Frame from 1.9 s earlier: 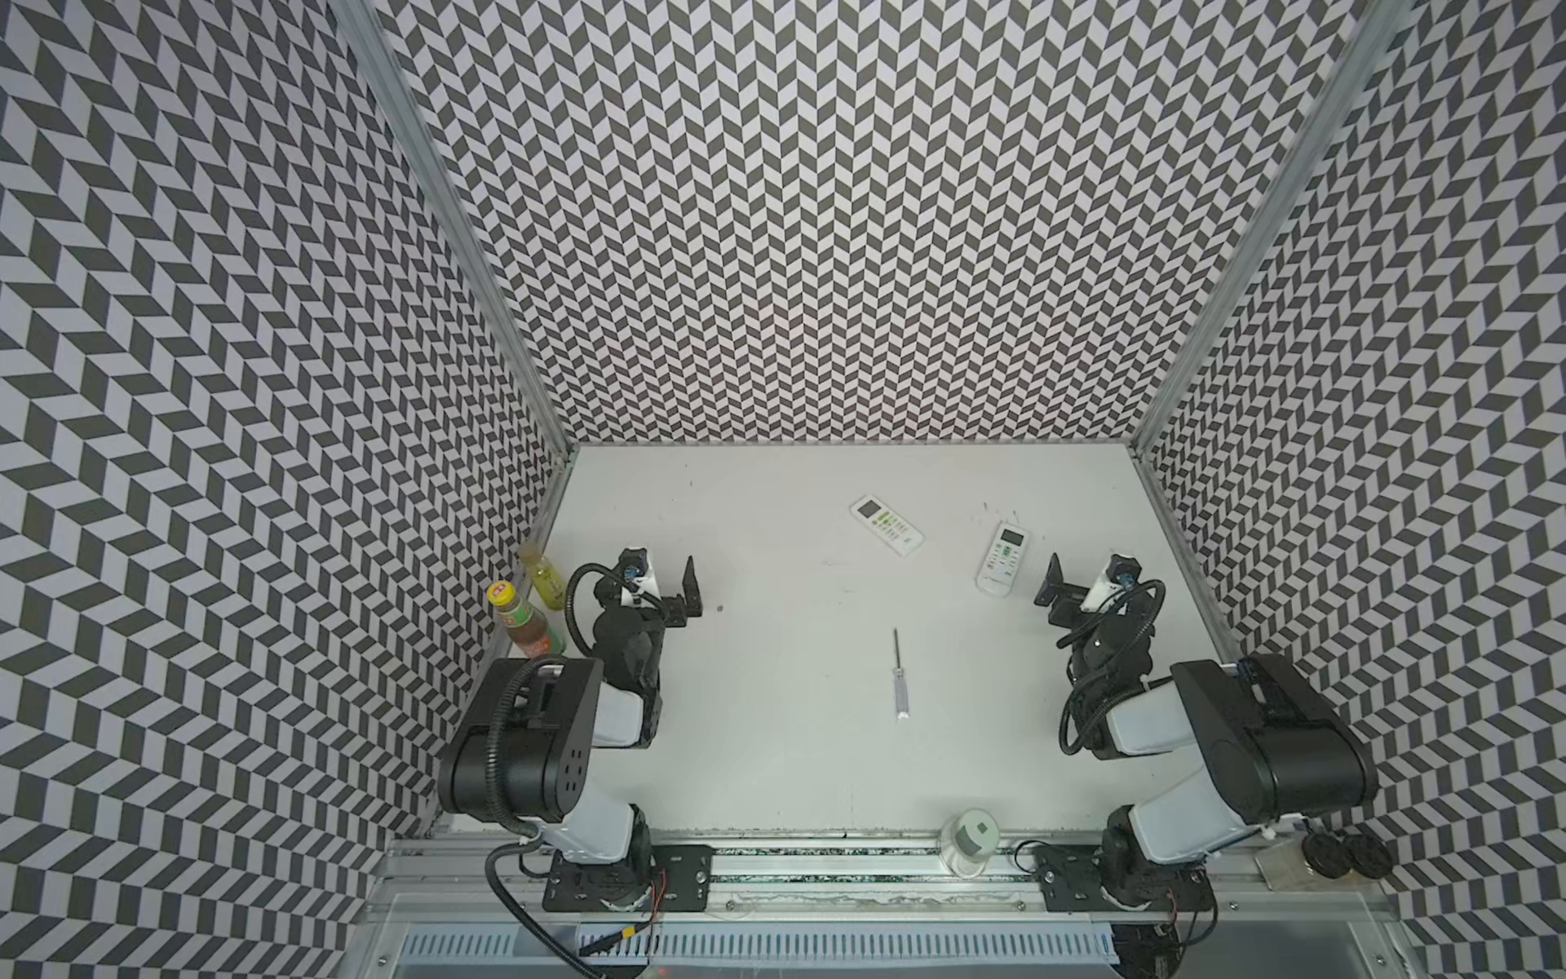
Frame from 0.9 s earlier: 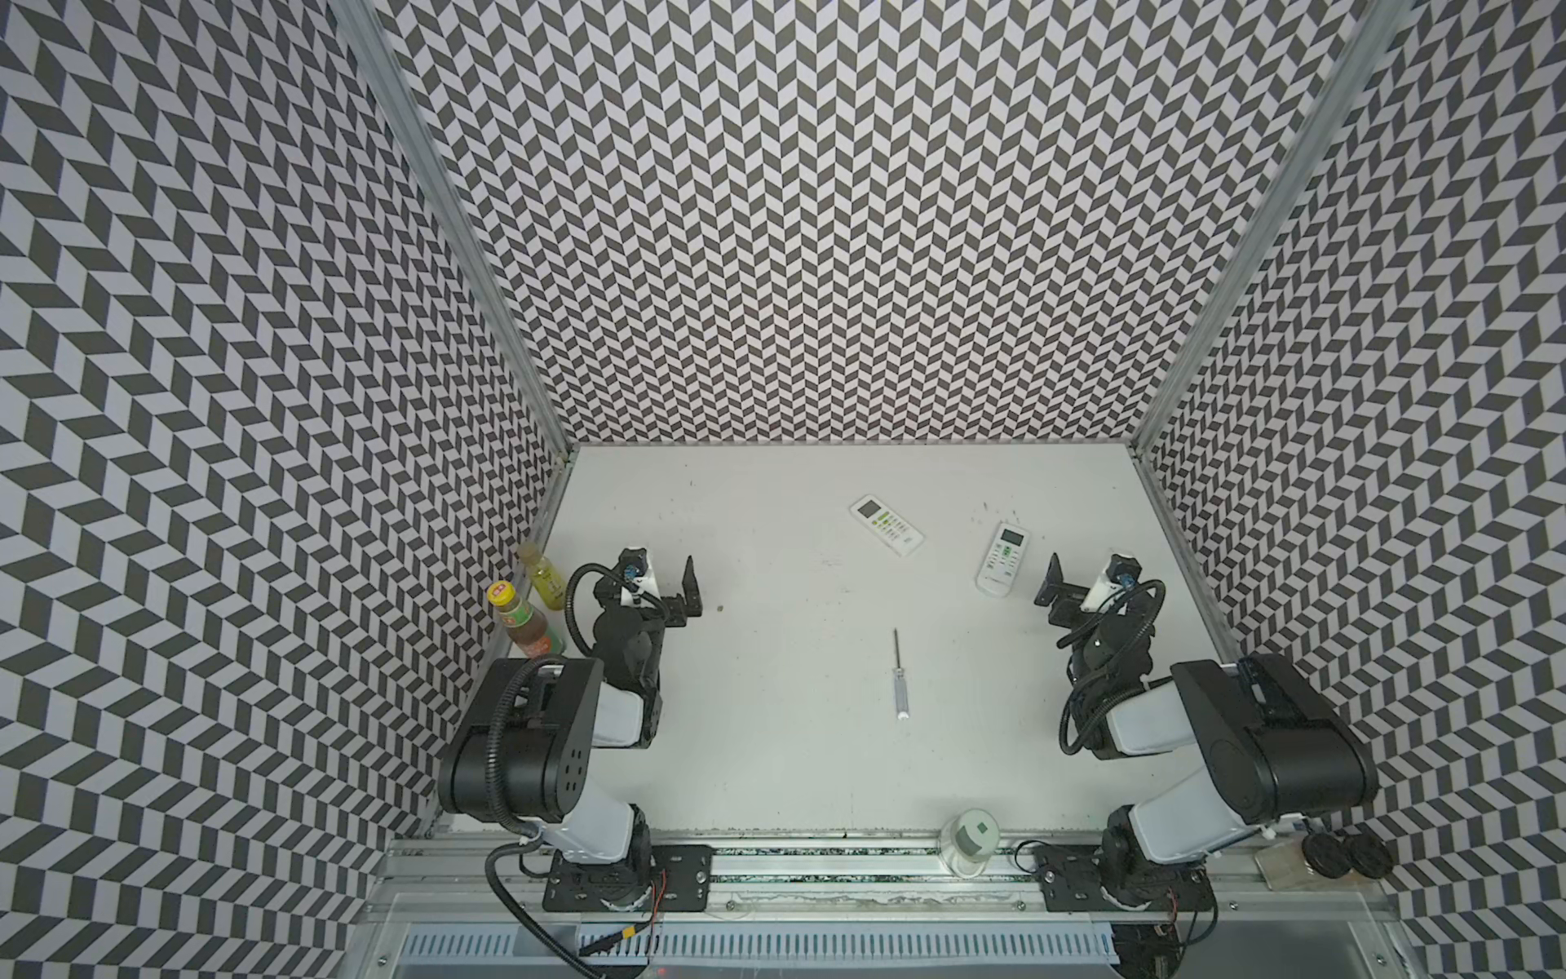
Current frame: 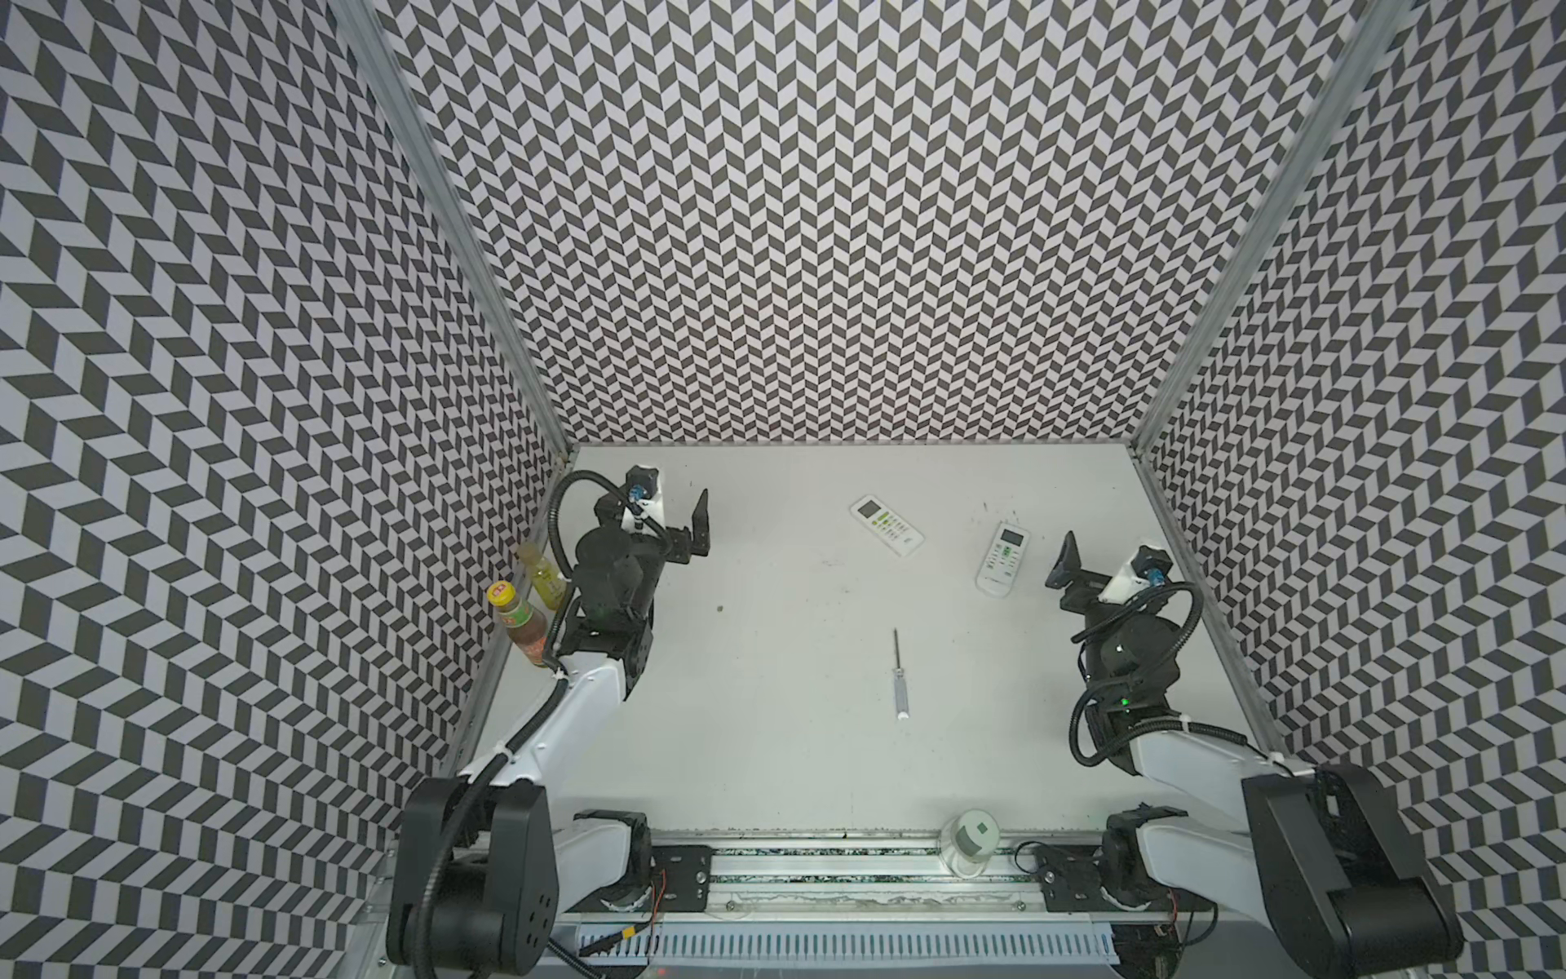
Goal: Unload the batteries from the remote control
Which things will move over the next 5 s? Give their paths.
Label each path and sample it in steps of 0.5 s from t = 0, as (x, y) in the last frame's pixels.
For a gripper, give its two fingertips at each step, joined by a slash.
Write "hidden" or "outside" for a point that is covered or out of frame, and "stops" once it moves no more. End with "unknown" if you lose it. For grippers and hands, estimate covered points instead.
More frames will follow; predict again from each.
white remote control with yellow batteries: (886, 524) (886, 524) (886, 524) (886, 524) (886, 524) (886, 524) (884, 523) (880, 522) (877, 521) (876, 537) (876, 556)
left gripper: (634, 485)/(707, 487) (633, 502)/(704, 507) (655, 514)/(724, 524) (672, 523)/(740, 535) (675, 524)/(744, 537) (675, 524)/(742, 538) (680, 524)/(743, 543) (687, 524)/(747, 550) (693, 524)/(751, 557) (723, 512)/(754, 562) (759, 497)/(759, 568)
right gripper: (1069, 531)/(1143, 543) (1036, 517)/(1108, 520) (982, 494)/(1042, 490) (919, 493)/(965, 482) (885, 523)/(919, 505) (879, 534)/(905, 515) (874, 534)/(898, 517) (872, 535)/(895, 518) (869, 536)/(891, 519) (871, 557)/(893, 536) (874, 583)/(896, 558)

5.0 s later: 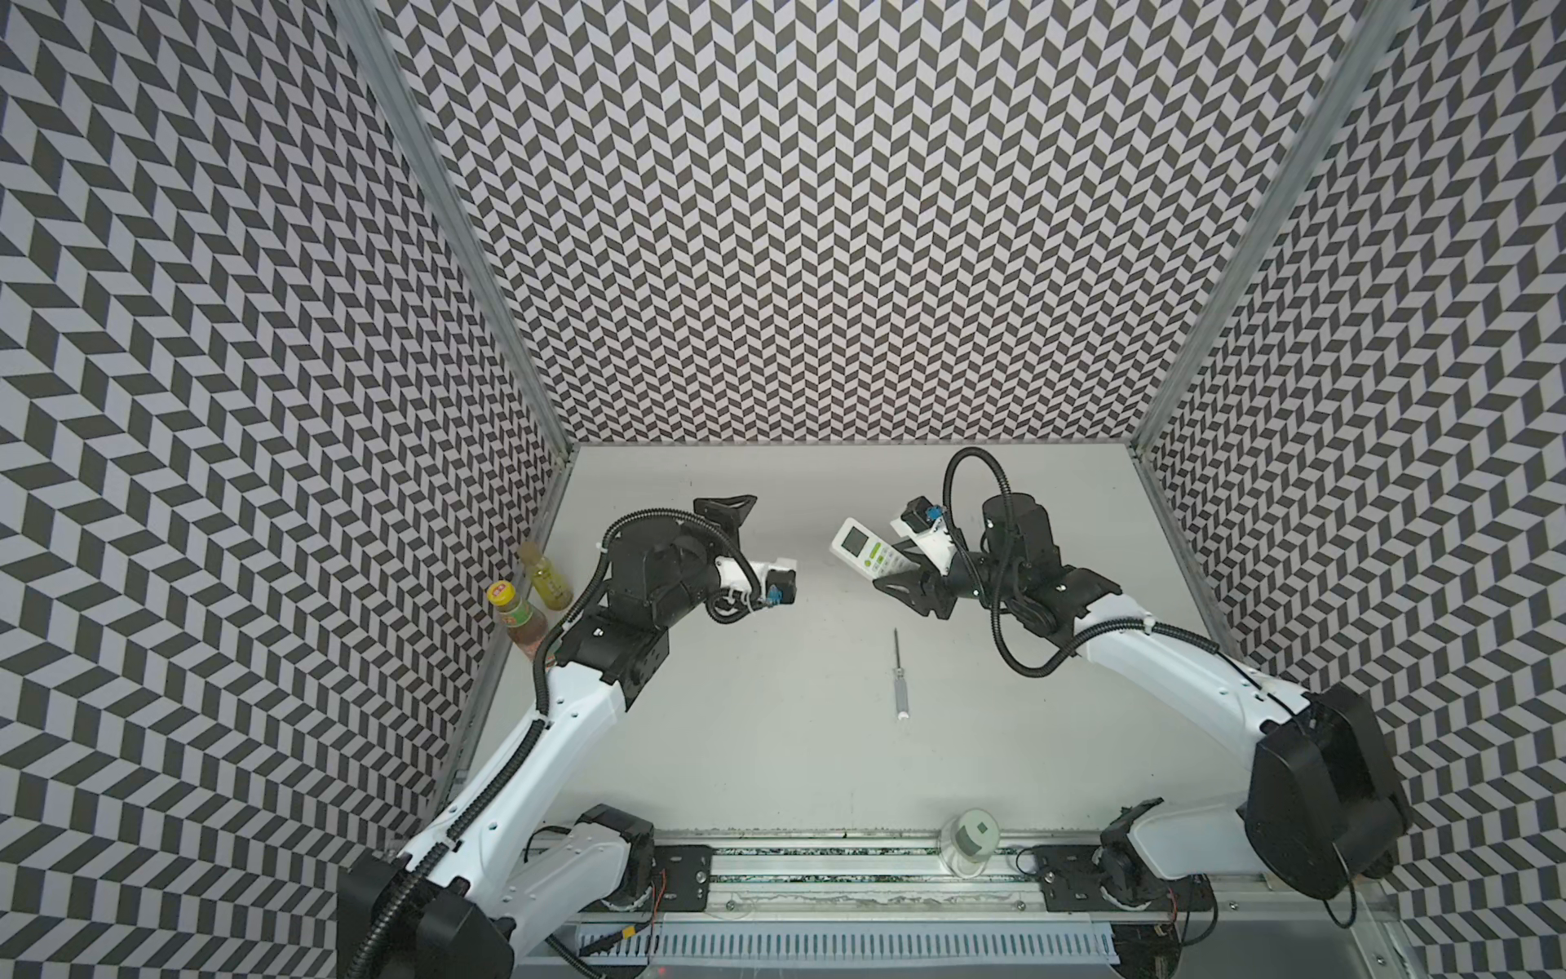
white remote control with yellow batteries: (876, 556) (852, 603) (836, 636) (831, 650) (830, 655) (830, 652) (830, 618) (830, 543) (798, 561) (796, 600) (797, 605)
white battery cover: hidden hidden hidden hidden hidden hidden hidden hidden (815, 558) (821, 589) (821, 593)
left gripper: (759, 497)/(759, 568) (790, 556)/(773, 606) (807, 605)/(783, 642) (812, 631)/(794, 658) (814, 644)/(805, 660) (812, 644)/(805, 658) (807, 610)/(801, 623) (801, 541)/(800, 558) (777, 563)/(784, 575) (777, 604)/(785, 614) (778, 609)/(783, 619)
right gripper: (874, 583)/(896, 558) (854, 630)/(871, 593) (842, 663)/(857, 622) (838, 677)/(853, 634) (837, 683)/(851, 636) (837, 685)/(851, 630) (854, 642)/(881, 572) (894, 575)/(957, 519) (899, 547)/(970, 511) (871, 565)/(938, 557) (850, 589)/(899, 577)

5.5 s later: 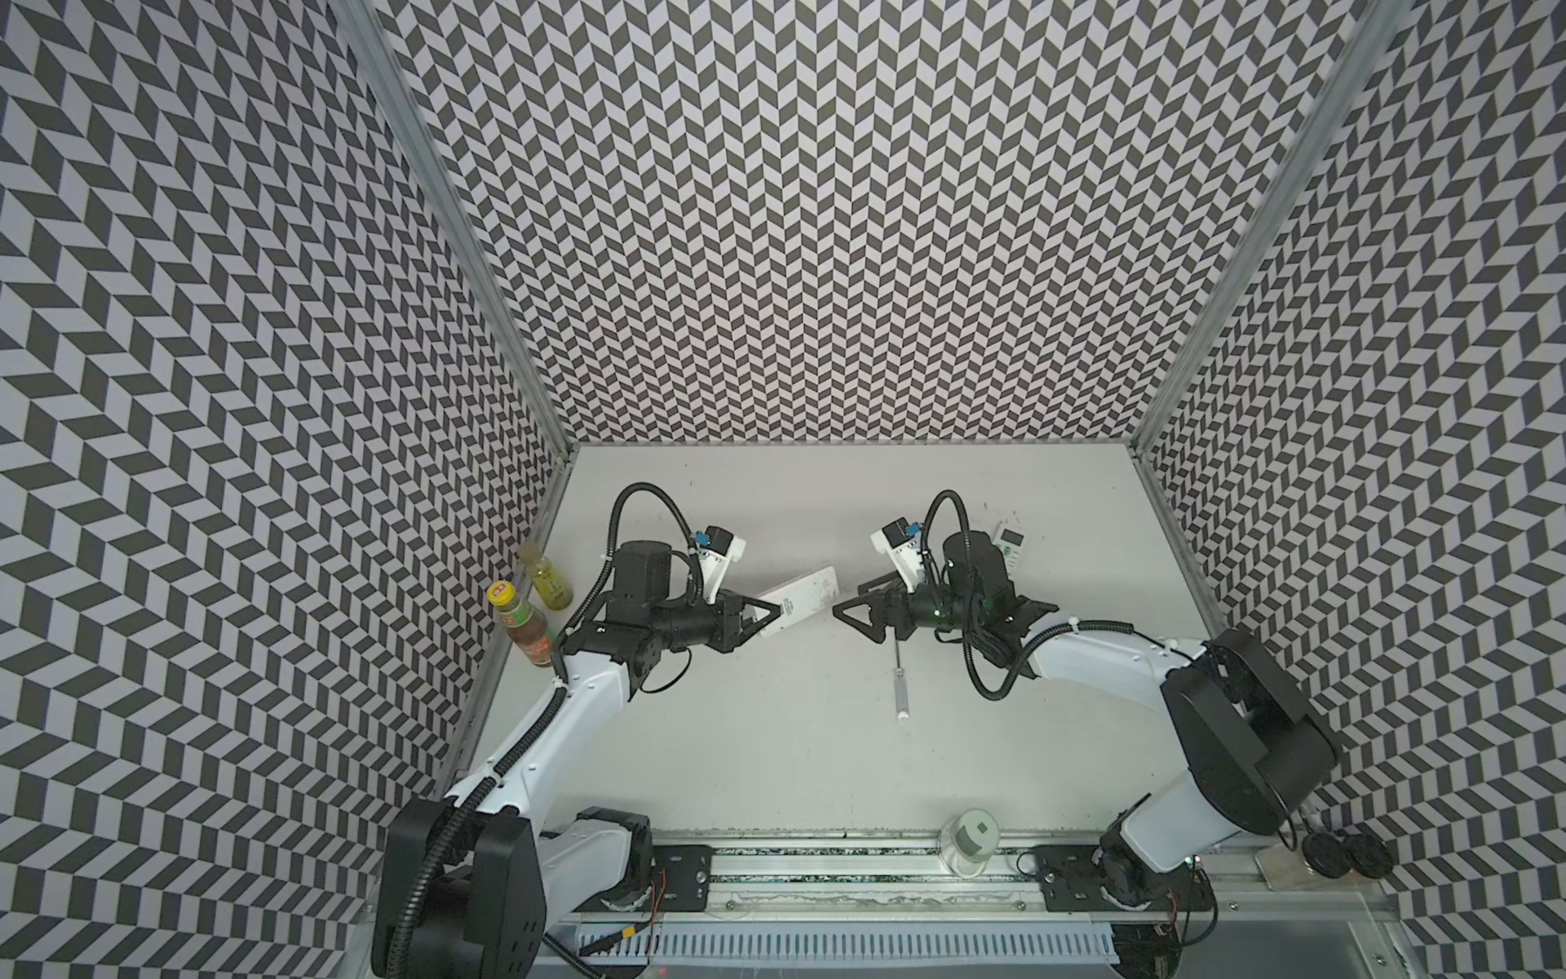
white battery cover: (820, 587) (822, 587) (822, 587) (826, 587) (829, 585) (847, 659) (881, 800) stops
right gripper: (832, 612)/(861, 587) (820, 597)/(837, 580) (820, 595)/(837, 583) (822, 597)/(841, 583) (828, 597)/(846, 583) (830, 601)/(839, 588) (832, 604)/(839, 594) (868, 630)/(876, 622) (862, 716)/(874, 704) (873, 771)/(889, 757) (876, 795)/(905, 788)

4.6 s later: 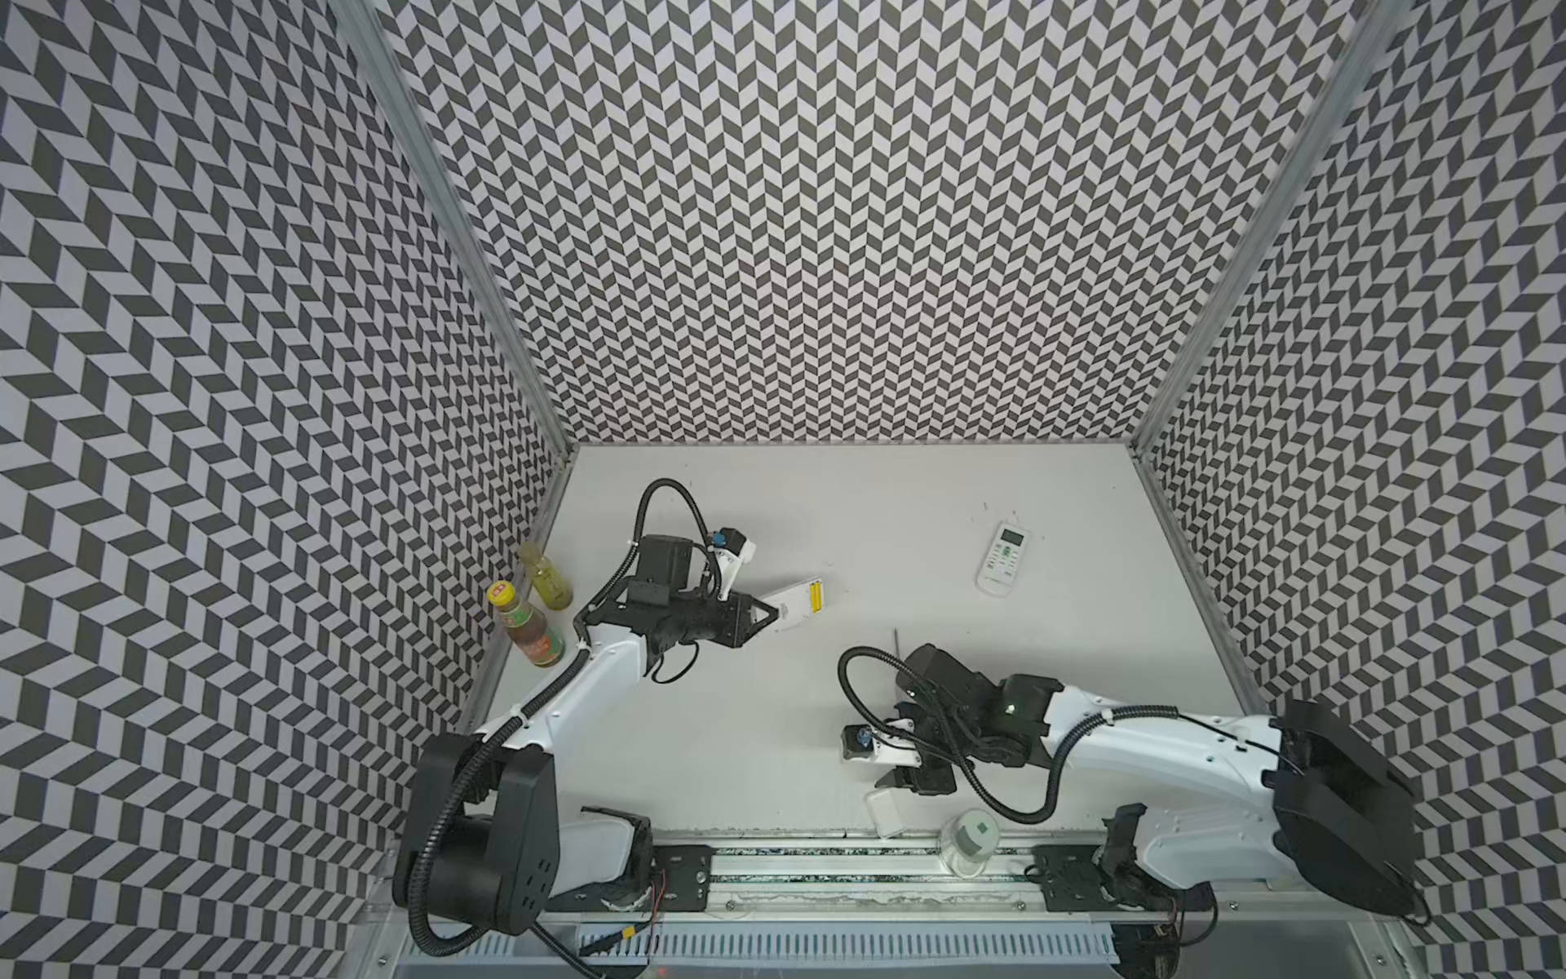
white remote control with yellow batteries: (783, 607) (783, 607) (783, 607) (783, 607) (783, 607) (798, 613) (815, 633) (826, 647) stops
white battery cover: (883, 810) (883, 810) (883, 810) (881, 805) (875, 757) (896, 650) (965, 610) (991, 624) (998, 637) hidden hidden
left gripper: (776, 607)/(780, 617) (776, 607)/(780, 617) (776, 607)/(778, 617) (776, 607)/(778, 617) (776, 607)/(780, 617) (787, 613)/(790, 624) (805, 633)/(805, 644) (814, 645)/(814, 655) (808, 644)/(811, 656) (790, 627)/(797, 641) (799, 638)/(817, 664)
right gripper: (876, 786)/(893, 771) (876, 798)/(908, 793) (869, 798)/(903, 797) (869, 795)/(900, 798) (864, 754)/(894, 758) (903, 661)/(917, 649) (975, 624)/(978, 603) (994, 634)/(997, 612) (998, 645)/(1001, 619) (964, 661)/(965, 632) (913, 676)/(915, 645)

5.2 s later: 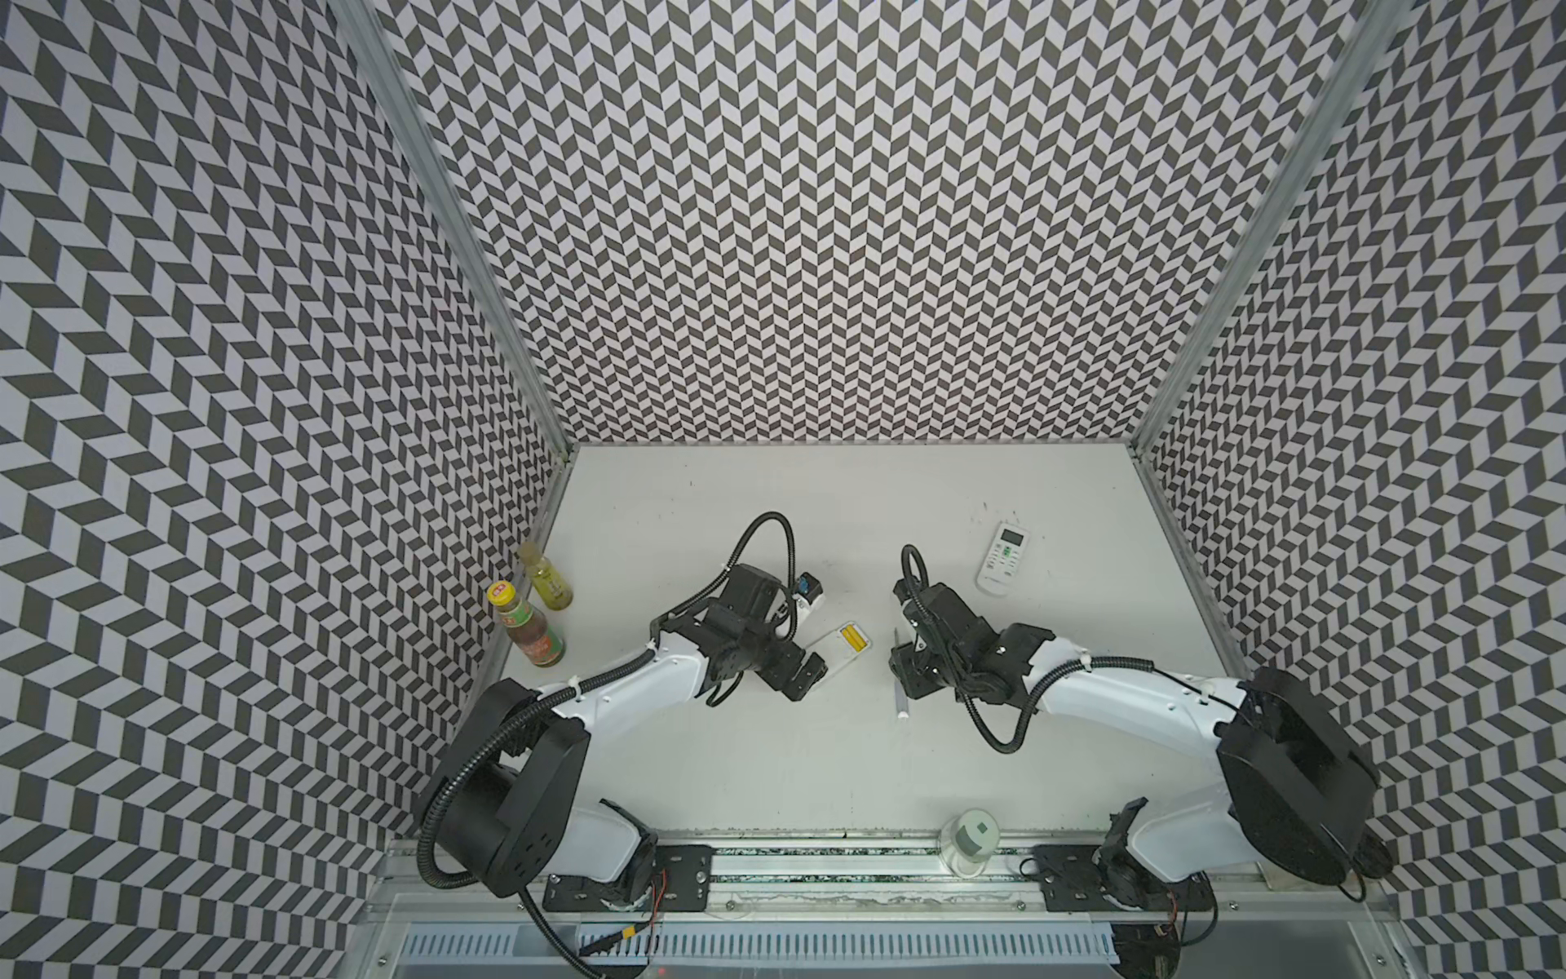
clear-handled screwdriver: (900, 676) (900, 676) (901, 677) (903, 678) (903, 678) hidden (898, 676) (908, 654) (916, 606) (904, 599) (879, 617)
left gripper: (803, 644)/(825, 673) (807, 661)/(832, 693) (790, 641)/(815, 668) (773, 622)/(797, 644) (746, 600)/(776, 616) (739, 591)/(771, 606) (743, 590)/(774, 605) (754, 590)/(784, 601) (766, 590)/(795, 600) (776, 578)/(807, 611) (794, 596)/(820, 630)
right gripper: (896, 680)/(898, 649) (898, 702)/(900, 671) (905, 703)/(906, 673) (912, 704)/(911, 675) (913, 703)/(911, 674) (893, 709)/(896, 681) (893, 714)/(892, 691) (907, 699)/(905, 677) (926, 660)/(927, 640) (930, 645)/(934, 629) (911, 656)/(916, 642)

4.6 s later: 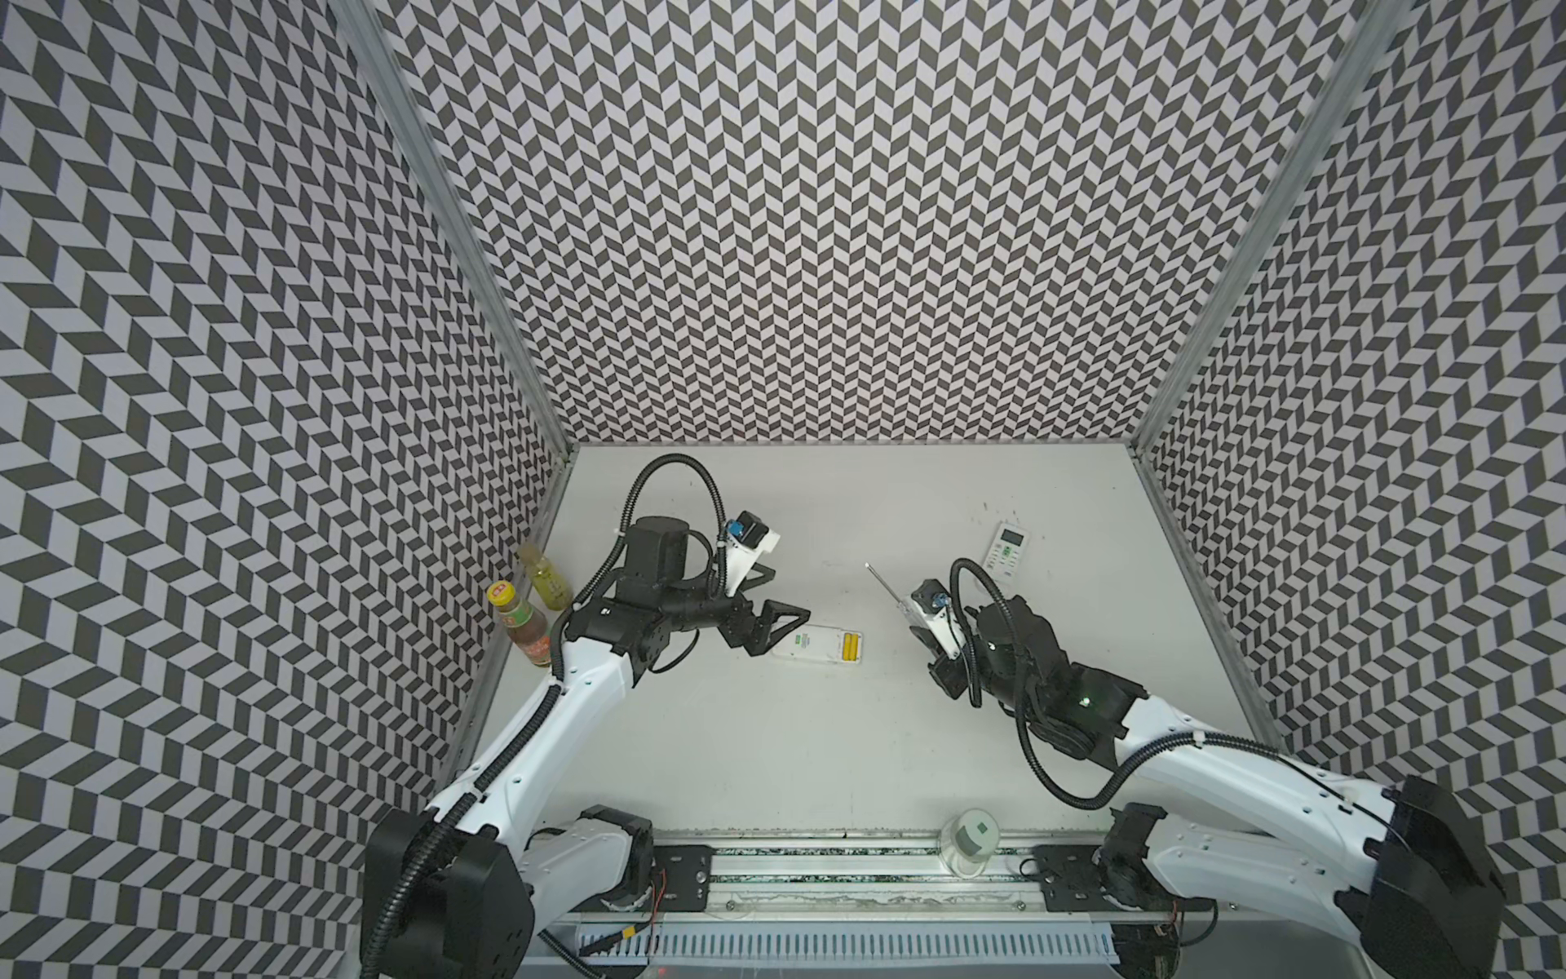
clear-handled screwdriver: (900, 600) (874, 621) (848, 641) (844, 643) (837, 631) (832, 617) (823, 594) (821, 583) (832, 589) stops
left gripper: (778, 575)/(810, 614) (798, 602)/(823, 633) (819, 627)/(834, 651) (826, 633)/(829, 640) (815, 618)/(815, 625) (806, 602)/(808, 609) (791, 584)/(792, 591) (785, 575)/(785, 582) (798, 580)/(798, 588) stops
right gripper: (930, 644)/(935, 629) (906, 659)/(912, 645) (882, 673)/(889, 661) (874, 676)/(886, 656) (877, 648)/(922, 623) (890, 614)/(947, 587) (897, 589)/(938, 568) (886, 580)/(907, 564) (848, 590)/(854, 576) (825, 598)/(825, 585) (825, 600)/(827, 589)

